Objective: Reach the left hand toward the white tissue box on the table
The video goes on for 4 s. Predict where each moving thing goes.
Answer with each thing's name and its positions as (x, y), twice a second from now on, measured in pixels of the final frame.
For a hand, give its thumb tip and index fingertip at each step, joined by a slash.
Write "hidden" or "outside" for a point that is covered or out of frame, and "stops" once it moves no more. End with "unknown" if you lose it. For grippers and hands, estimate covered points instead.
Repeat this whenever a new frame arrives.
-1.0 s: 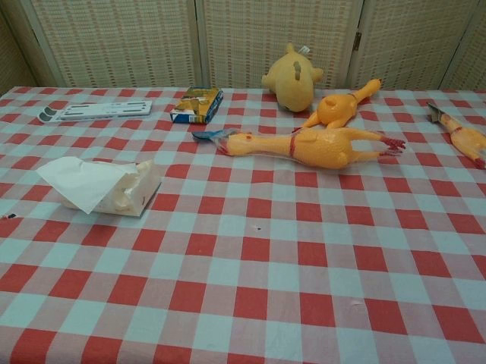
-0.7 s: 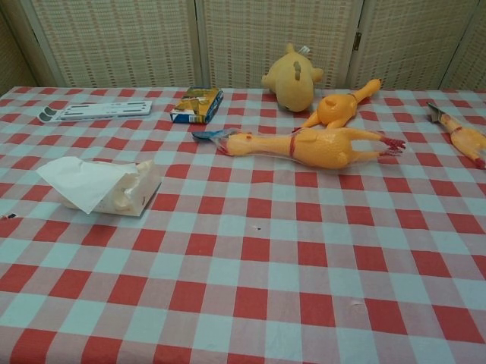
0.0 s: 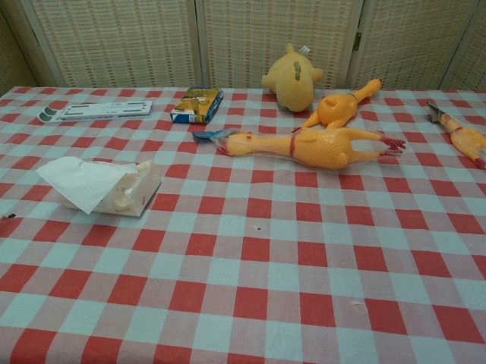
white tissue sheet: (87, 180) (90, 179) (96, 158) (93, 143) (94, 144) (97, 149) (78, 137) (31, 104) (8, 155)
left robot hand: outside (27, 210)/(56, 170) (43, 184)/(63, 146) (48, 174)/(65, 127) (62, 157)/(84, 105) (66, 154)/(80, 127) (54, 129)/(65, 121) outside outside

